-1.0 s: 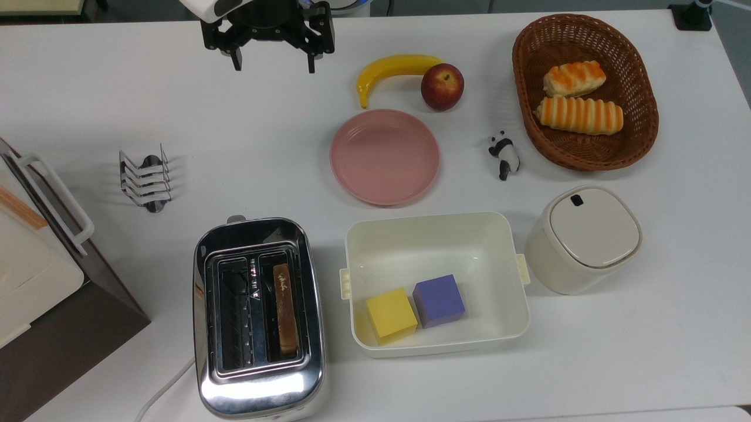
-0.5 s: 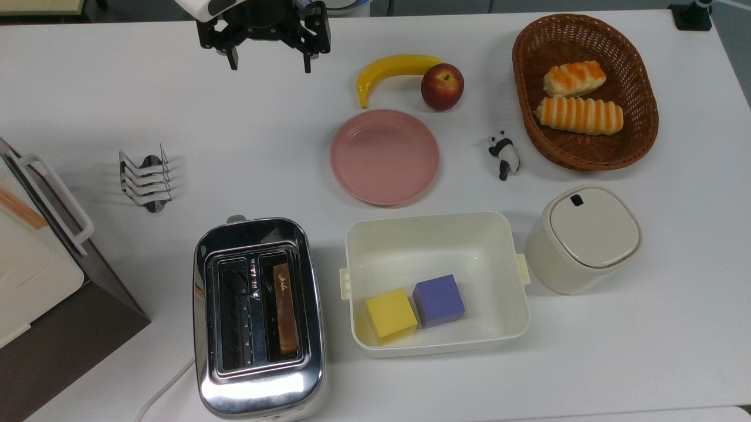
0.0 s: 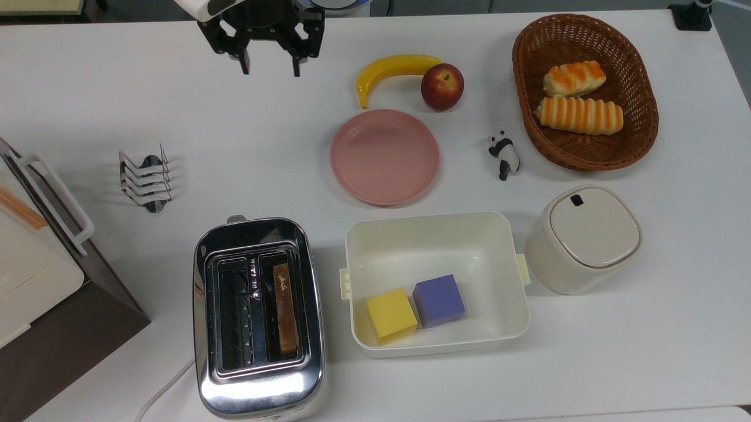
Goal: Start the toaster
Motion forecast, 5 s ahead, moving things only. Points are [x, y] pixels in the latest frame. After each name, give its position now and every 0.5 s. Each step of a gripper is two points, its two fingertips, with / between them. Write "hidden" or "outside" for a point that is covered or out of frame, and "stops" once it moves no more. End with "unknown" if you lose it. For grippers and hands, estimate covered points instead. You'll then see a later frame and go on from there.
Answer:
gripper: [248, 70]/[297, 72] [273, 74]/[274, 74] [273, 74]/[274, 74] [273, 97]/[274, 97] [240, 135]/[241, 135] [228, 178]/[228, 178] [232, 216]/[233, 216] [236, 228]/[237, 228] [238, 237]/[239, 237] stops

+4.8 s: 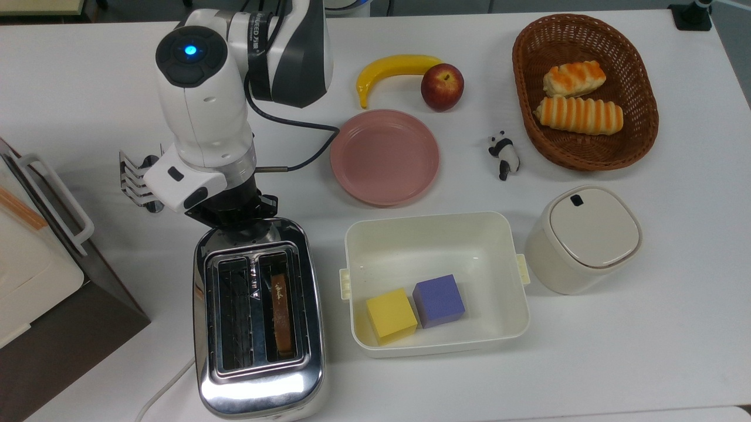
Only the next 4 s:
gripper: [241, 241]/[241, 241] [241, 241]/[241, 241] [241, 241]/[241, 241] [236, 240]/[237, 240] [236, 203]/[237, 203] [268, 141]/[268, 141] [295, 65]/[296, 65] [291, 31]/[302, 31] [259, 24]/[325, 24]

